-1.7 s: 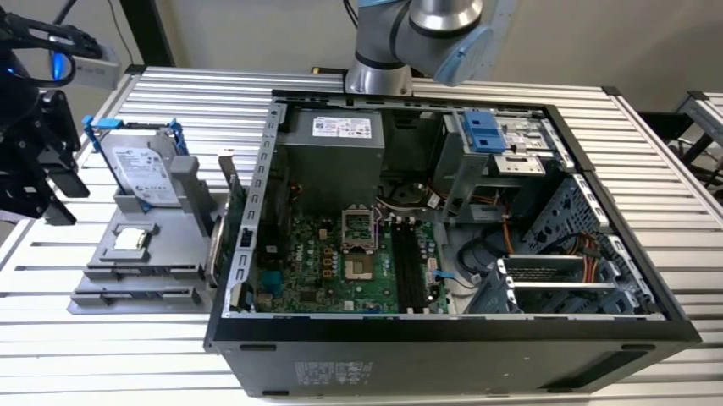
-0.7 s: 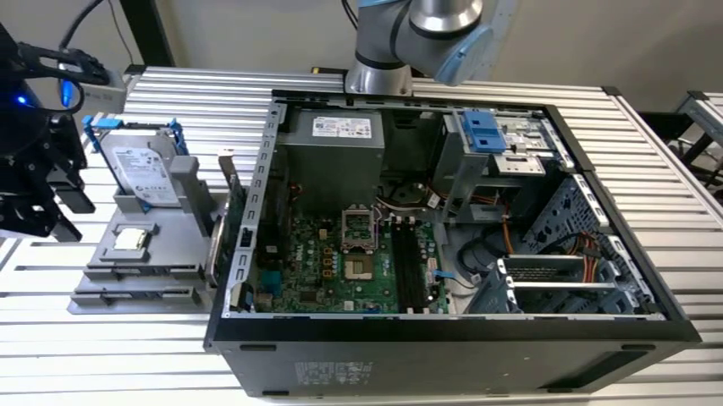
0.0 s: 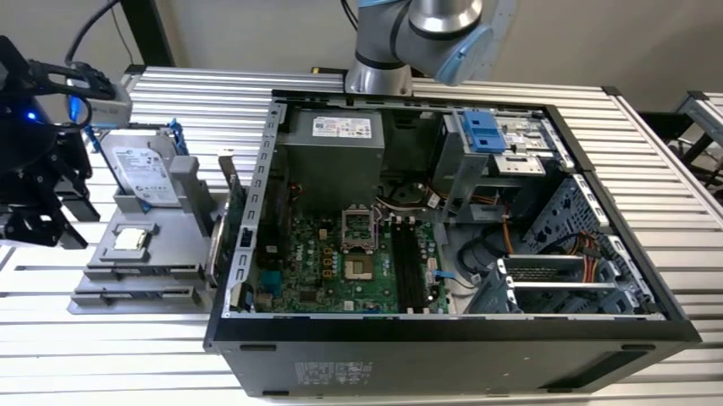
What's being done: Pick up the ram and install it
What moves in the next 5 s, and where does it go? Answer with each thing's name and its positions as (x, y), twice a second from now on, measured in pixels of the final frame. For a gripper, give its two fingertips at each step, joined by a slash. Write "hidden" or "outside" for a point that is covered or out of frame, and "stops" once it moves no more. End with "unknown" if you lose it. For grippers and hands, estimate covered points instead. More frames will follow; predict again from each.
gripper: (93, 193)/(62, 261) (96, 200)/(66, 267) (100, 205)/(70, 273) (104, 212)/(75, 279) (107, 219)/(79, 286) (111, 225)/(84, 292) (114, 231)/(88, 298) (117, 235)/(92, 302) (119, 238)/(94, 304) (122, 243)/(97, 308) (124, 247)/(100, 312)

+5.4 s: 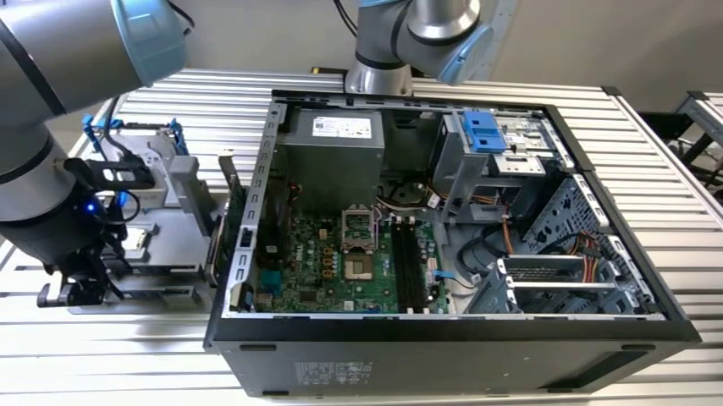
gripper: (126, 250)/(102, 314) (128, 253)/(105, 318) (130, 257)/(108, 321) (131, 259)/(110, 322) (132, 259)/(110, 322) (132, 259)/(110, 322) (132, 259)/(110, 322) (125, 293)/(125, 293) stops

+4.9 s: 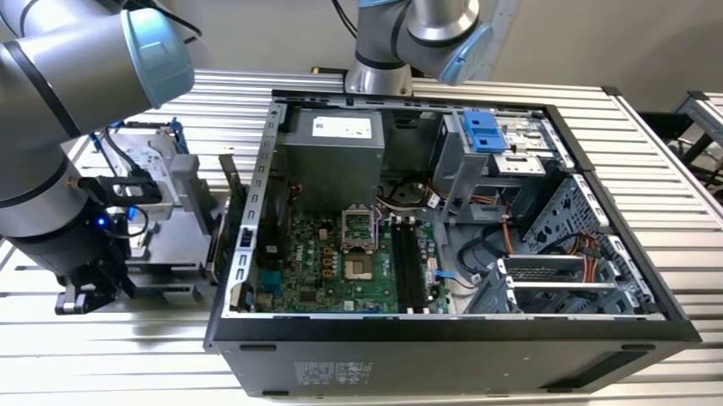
RAM stick: (133, 294) (132, 292) (129, 289) (126, 286) (124, 284) (121, 280) (117, 276) (113, 272) (110, 269) (108, 265) (106, 261)
gripper: (125, 293)/(125, 293) (124, 291)/(124, 291) (121, 289)/(121, 289) (119, 286)/(119, 286) (117, 284)/(117, 284) (113, 280)/(113, 280) (108, 274)/(108, 274) (105, 271)/(105, 271) (102, 268)/(102, 268) (100, 265)/(100, 265) (96, 261)/(96, 261)

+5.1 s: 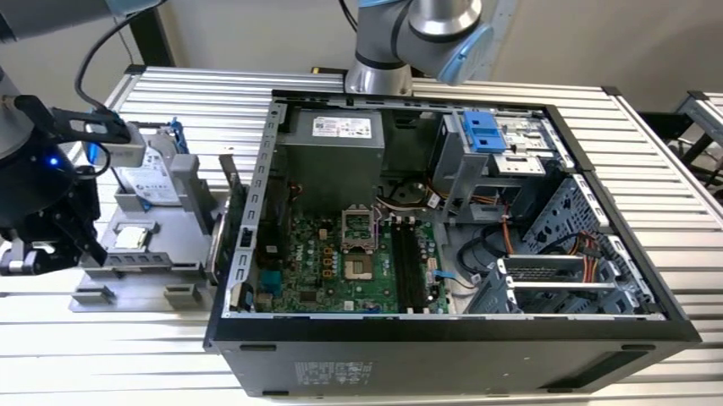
RAM stick: (105, 261) (102, 256) (99, 251) (95, 245) (91, 240) (87, 234) (84, 229) (76, 222) (70, 215) (64, 208) (58, 199)
gripper: (95, 260)/(95, 260) (92, 256)/(92, 256) (87, 251)/(87, 251) (83, 246)/(83, 246) (78, 241)/(78, 241) (72, 235)/(72, 235) (66, 228)/(66, 228) (60, 222)/(60, 222) (53, 215)/(53, 215) (47, 208)/(47, 208) (40, 201)/(40, 201)

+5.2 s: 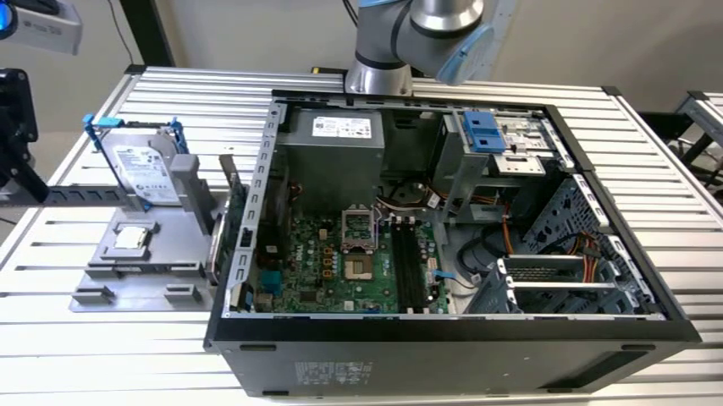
RAM stick: (55, 196) (53, 192) (53, 189) (69, 189) (89, 190) (112, 190) (135, 191) (159, 191) (182, 191) (206, 192) (229, 192)
gripper: (37, 198)/(37, 198) (30, 190)/(30, 190) (31, 189)/(31, 189) (46, 190)/(46, 190) (70, 190)/(70, 190) (97, 190)/(97, 190) (125, 191)/(125, 191) (154, 191)/(154, 191) (176, 191)/(176, 191) (197, 192)/(197, 192) (222, 192)/(222, 192)

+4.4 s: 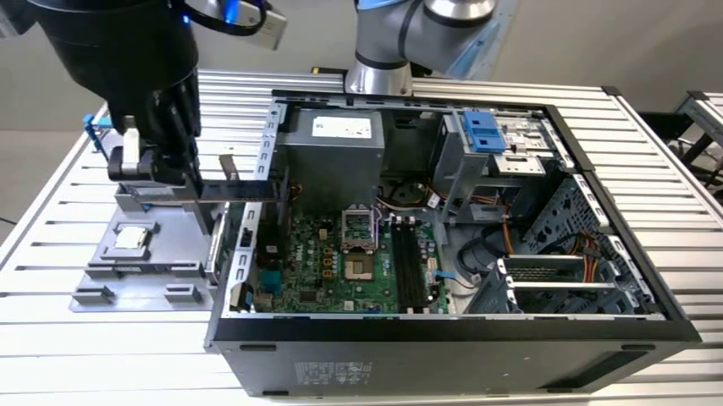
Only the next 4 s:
RAM stick: (201, 192) (225, 192) (248, 192) (272, 192) (298, 192) (323, 192) (347, 192) (369, 192) (390, 192)
gripper: (192, 192)/(192, 192) (217, 192)/(217, 192) (242, 192)/(242, 192) (265, 192)/(265, 192) (288, 193)/(288, 193) (312, 193)/(312, 193) (336, 193)/(336, 193) (355, 194)/(355, 194) (376, 193)/(376, 193)

